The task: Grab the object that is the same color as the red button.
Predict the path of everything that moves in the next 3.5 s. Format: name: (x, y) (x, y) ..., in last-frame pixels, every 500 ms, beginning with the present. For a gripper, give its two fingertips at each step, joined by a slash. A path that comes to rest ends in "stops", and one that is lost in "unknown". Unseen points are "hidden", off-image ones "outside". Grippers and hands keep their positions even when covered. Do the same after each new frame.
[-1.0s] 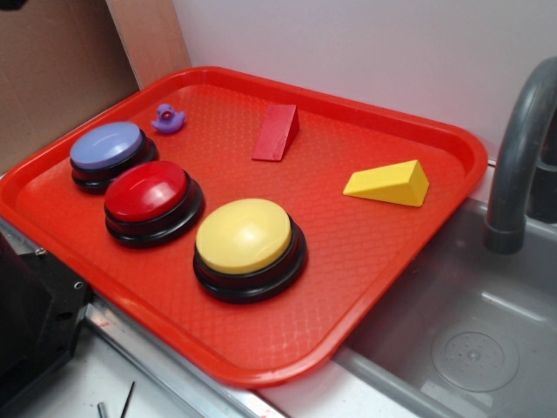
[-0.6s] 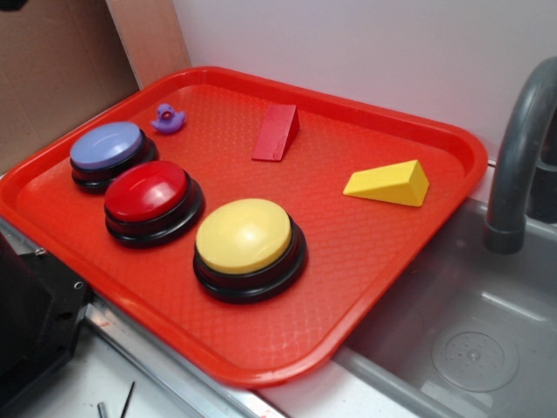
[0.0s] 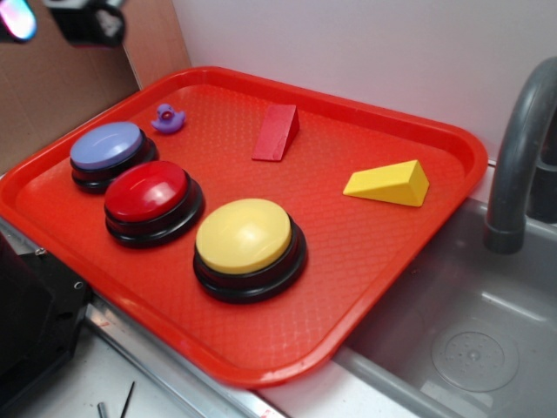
red wedge block: (277, 132) (277, 132) (277, 132) (277, 130) (278, 127) (273, 124) (233, 97) (177, 32)
robot's right gripper: (38, 42)/(111, 44) (164, 91)/(235, 87) (216, 118)/(279, 114) (247, 133)/(306, 133) (254, 132)/(310, 131) (253, 133)/(295, 132) (227, 107)/(272, 111) (165, 49)/(214, 53)

